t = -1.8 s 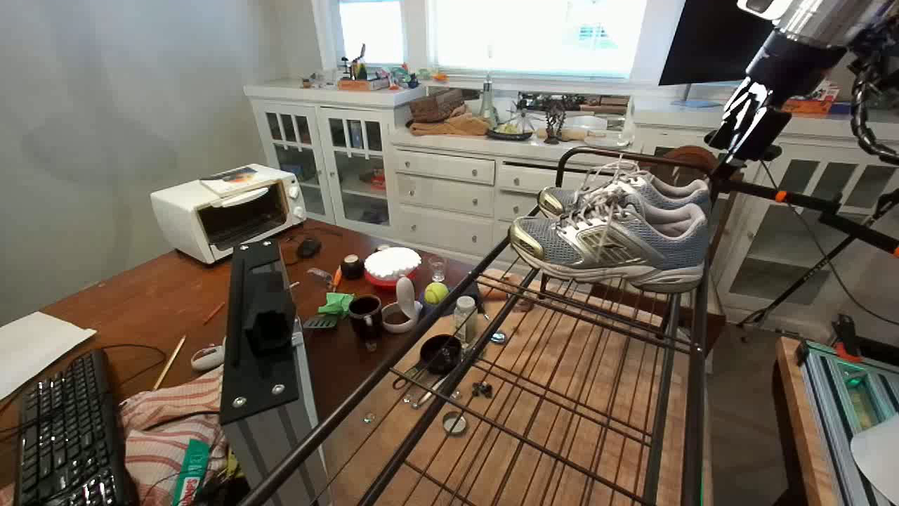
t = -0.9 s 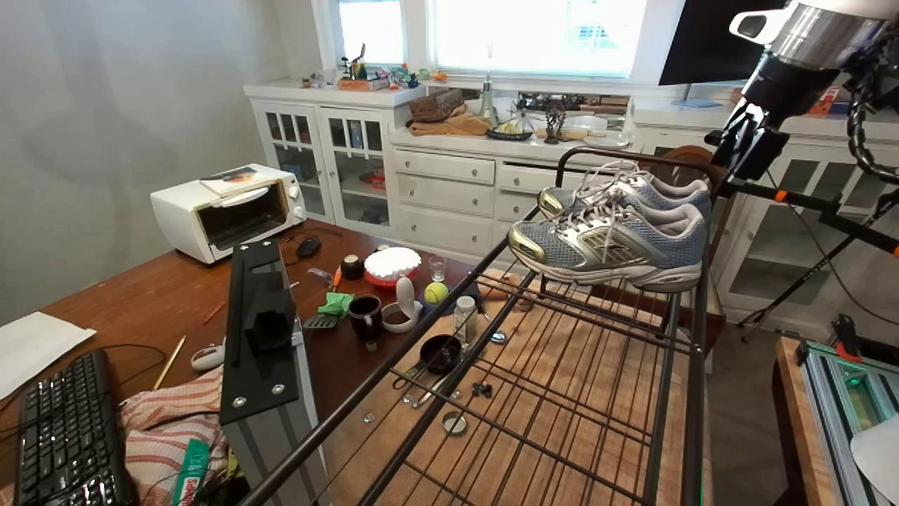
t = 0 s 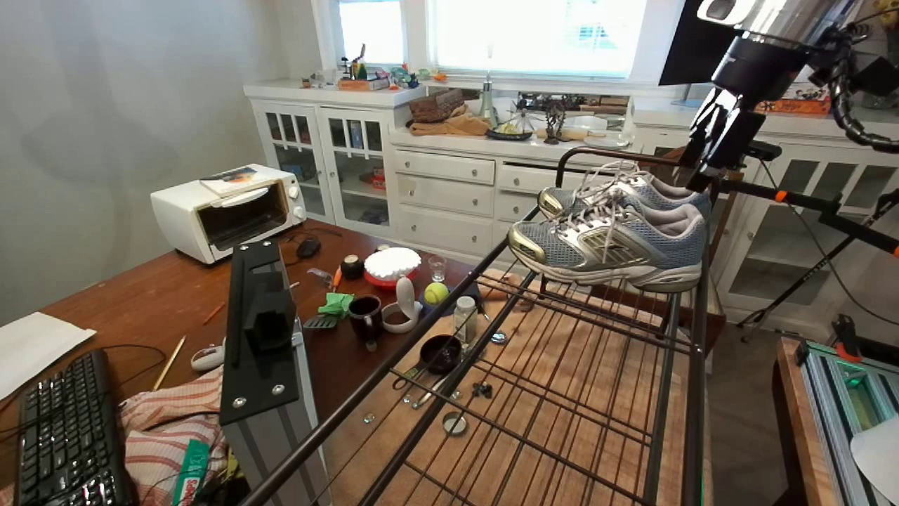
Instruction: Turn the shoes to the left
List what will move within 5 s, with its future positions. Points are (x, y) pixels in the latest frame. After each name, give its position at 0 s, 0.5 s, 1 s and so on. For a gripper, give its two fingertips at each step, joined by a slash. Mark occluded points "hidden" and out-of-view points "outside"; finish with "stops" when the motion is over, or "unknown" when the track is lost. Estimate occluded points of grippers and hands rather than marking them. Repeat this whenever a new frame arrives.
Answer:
grey running shoe: (612, 249) (612, 249) (612, 249) (611, 246) (611, 243) (615, 248) (603, 252) (590, 257) (583, 261) stops
gripper: (683, 167)/(692, 191) (657, 186)/(669, 213) (625, 196)/(635, 224) (602, 210)/(607, 234) (599, 215)/(605, 227) (605, 224)/(620, 236) (597, 225)/(616, 235) (582, 230)/(602, 239) (563, 216)/(610, 239) (562, 183)/(610, 219) (599, 149)/(623, 185)

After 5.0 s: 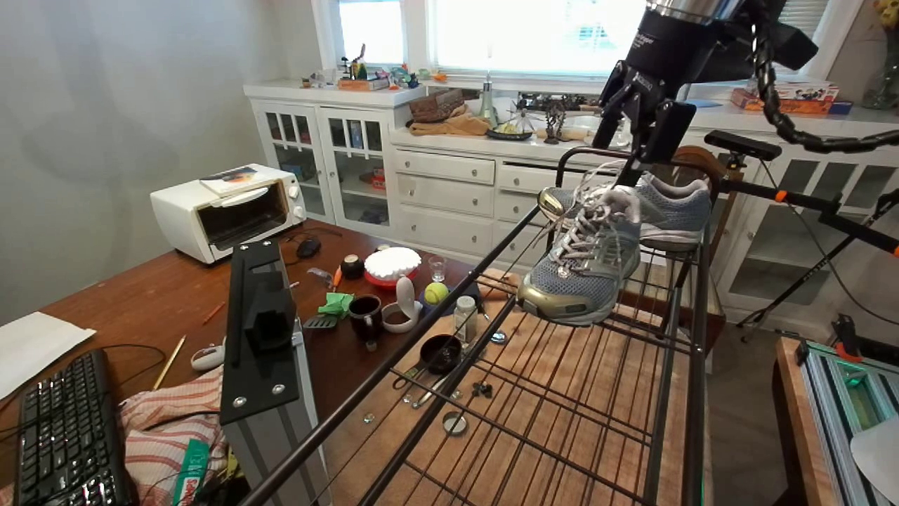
grey running shoe: (631, 207) (631, 207) (631, 207) (631, 207) (631, 207) (629, 205) (624, 194) (594, 194) (564, 195) (539, 202) (531, 232)
gripper: (599, 149)/(623, 185) (651, 137)/(654, 169) (673, 148)/(664, 173) (658, 159)/(648, 179) (651, 177)/(643, 197) (644, 187)/(640, 198) (633, 175)/(634, 182) (611, 153)/(615, 161) (581, 154)/(591, 163) (560, 169)/(575, 178) (549, 193)/(566, 201)

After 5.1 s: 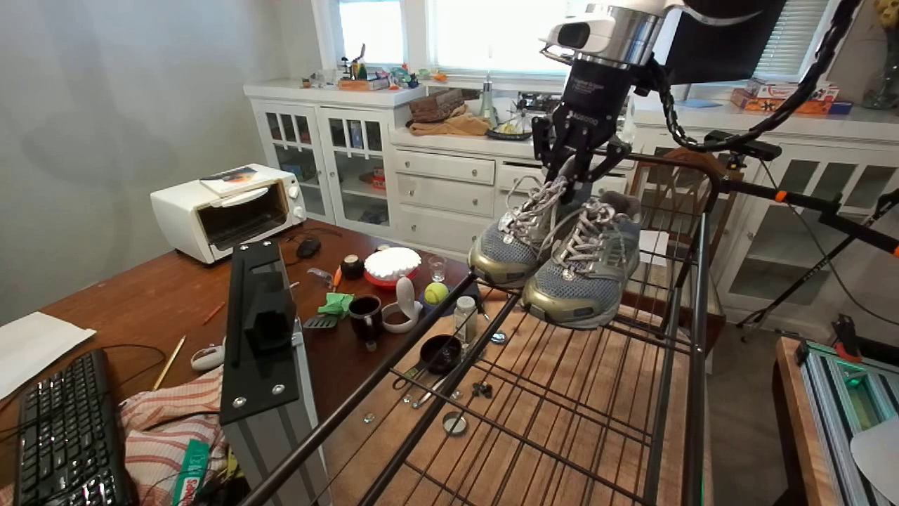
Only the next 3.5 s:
gripper: (547, 195)/(565, 203) (541, 203)/(560, 212) (533, 204)/(563, 217) (516, 185)/(571, 210) (525, 152)/(567, 183) (573, 134)/(599, 170) (634, 131)/(642, 164) (669, 128)/(671, 156)

